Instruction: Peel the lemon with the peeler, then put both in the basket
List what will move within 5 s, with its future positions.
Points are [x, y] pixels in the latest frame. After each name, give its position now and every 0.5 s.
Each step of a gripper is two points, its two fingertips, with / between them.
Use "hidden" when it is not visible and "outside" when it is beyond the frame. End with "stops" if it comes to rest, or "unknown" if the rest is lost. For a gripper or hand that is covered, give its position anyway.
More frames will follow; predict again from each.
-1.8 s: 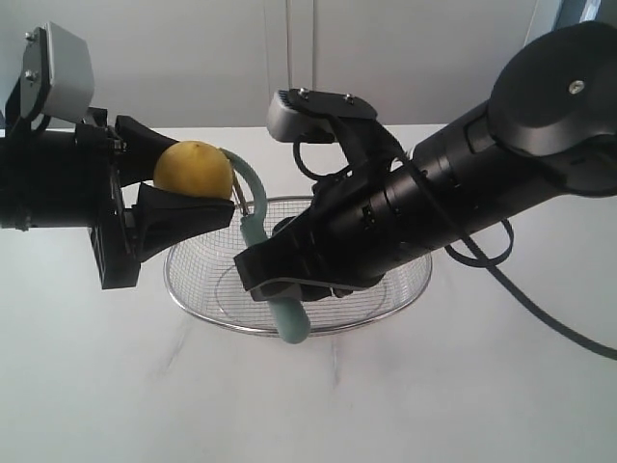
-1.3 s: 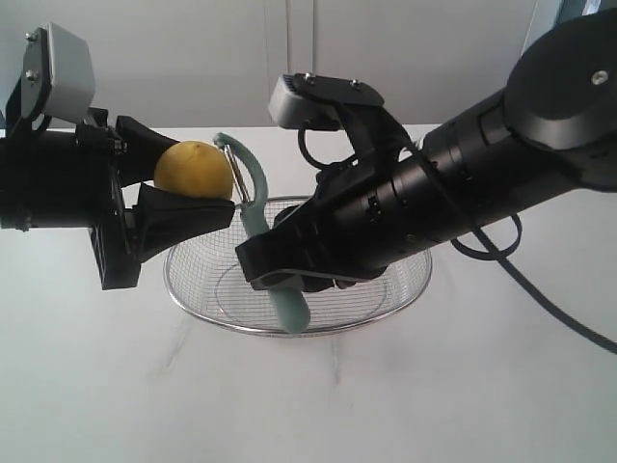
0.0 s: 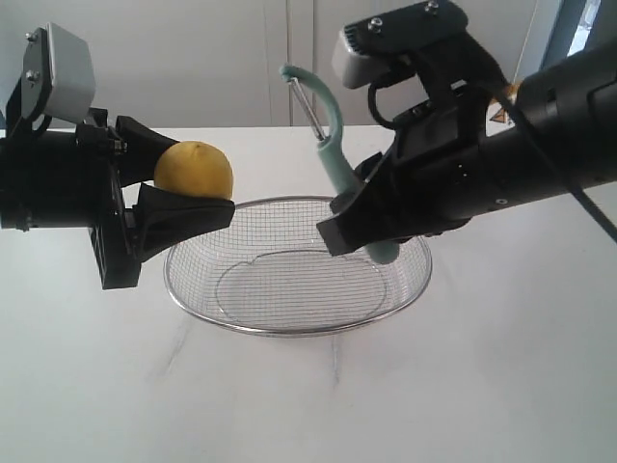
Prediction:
teal peeler: [337, 166] [400, 203] [288, 258] [281, 246] [271, 239] [260, 233] [260, 219] [279, 174] [374, 127] [386, 172] [318, 242]
robot's right gripper: [333, 218]/[359, 204] [394, 238]/[418, 229] [282, 298]/[305, 290] [273, 286]/[297, 279] [251, 289]/[275, 282] [250, 277]/[274, 270] [250, 266]/[274, 259] [255, 232]/[281, 225] [380, 180]/[405, 166] [399, 224]/[423, 214] [302, 284]/[324, 274]

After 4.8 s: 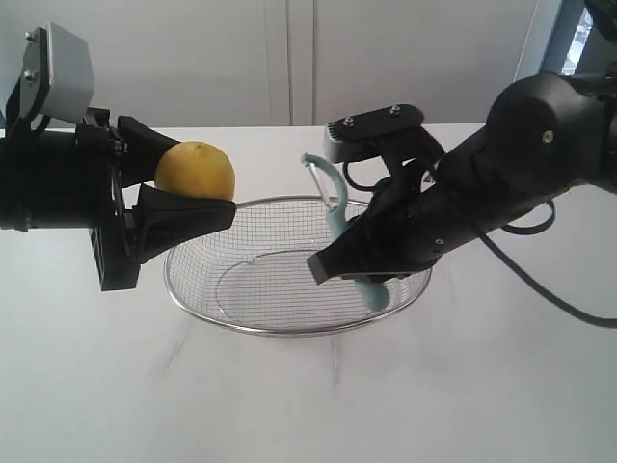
teal peeler: [344, 232] [280, 257] [259, 241] [257, 236] [258, 231] [258, 228] [260, 226] [263, 224] [265, 204] [274, 159] [345, 156]
robot's right gripper: [338, 271]/[361, 261] [266, 300]/[289, 290] [248, 284]/[272, 276] [247, 281]/[271, 273] [246, 275]/[271, 267] [249, 273]/[273, 264] [254, 270]/[278, 260] [258, 270]/[282, 259] [258, 264]/[282, 254] [264, 216]/[290, 205] [365, 192]/[391, 179]

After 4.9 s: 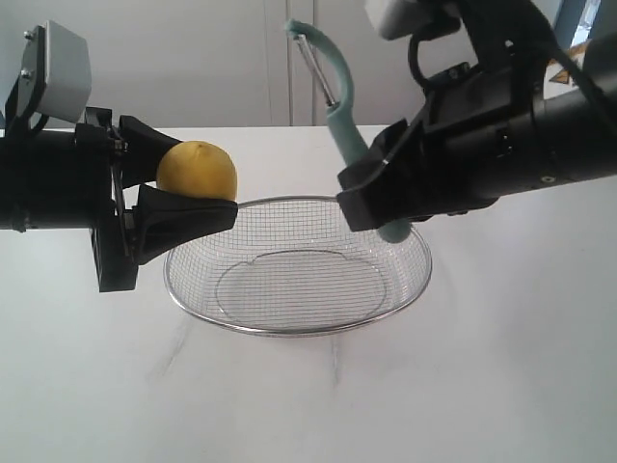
teal peeler: [347, 132] [336, 252] [280, 244] [276, 231] [274, 213] [294, 164] [361, 98] [357, 153] [353, 208] [353, 236] [357, 250]
robot's right gripper: [340, 189]/[367, 175] [335, 288]/[359, 277] [273, 288]/[297, 279] [272, 275]/[297, 266] [265, 265]/[291, 257] [274, 218]/[301, 206] [374, 153]/[402, 138] [374, 206]/[396, 194] [353, 249]/[371, 238] [350, 267]/[369, 257] [355, 280]/[374, 272]

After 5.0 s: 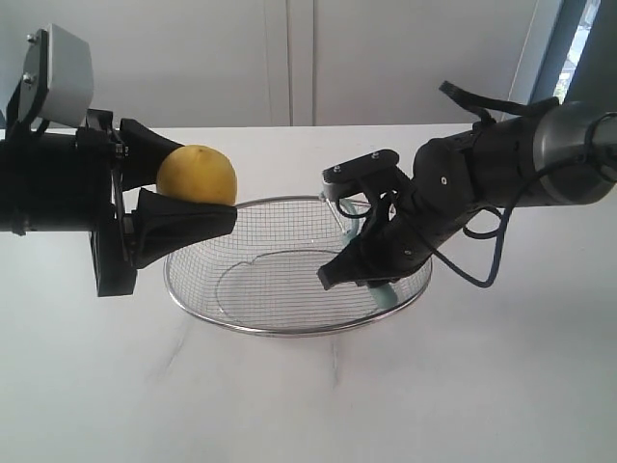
yellow lemon: [197, 180] [197, 180] [197, 180] [197, 180] [214, 160] [233, 135] [249, 194] [266, 238] [274, 258] [280, 265] [282, 272]
teal peeler: [358, 251] [359, 252] [356, 253] [343, 269] [338, 274] [334, 276] stops
robot's left gripper: [216, 169]/[237, 220] [216, 169]/[237, 220] [216, 169]/[237, 220] [216, 169]/[237, 220] [216, 168]/[237, 219] [210, 132]/[242, 173] [254, 196]/[286, 230] [270, 237]/[300, 271] [268, 256]/[296, 290] [265, 256]/[294, 294] [263, 257]/[292, 294]
robot's right gripper: [355, 281]/[375, 272] [357, 284]/[376, 275] [354, 279]/[374, 269] [351, 294]/[374, 282] [347, 245]/[383, 227] [444, 170]/[455, 163] [501, 171]/[504, 169] [516, 200]/[520, 198] stops

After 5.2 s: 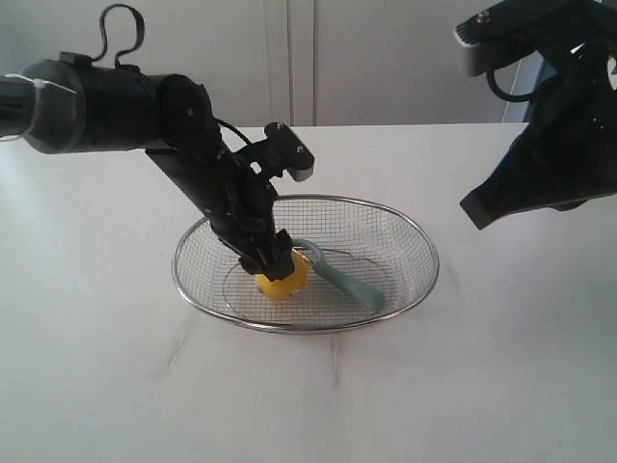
robot's left gripper: [263, 239]/[294, 277] [193, 197]/[219, 234] [26, 162]/[29, 165] outside outside outside outside outside outside outside outside
robot's right gripper: [514, 201]/[517, 199] [510, 195]/[513, 193] [507, 191]/[510, 189] [510, 196]/[514, 194] outside outside outside stops

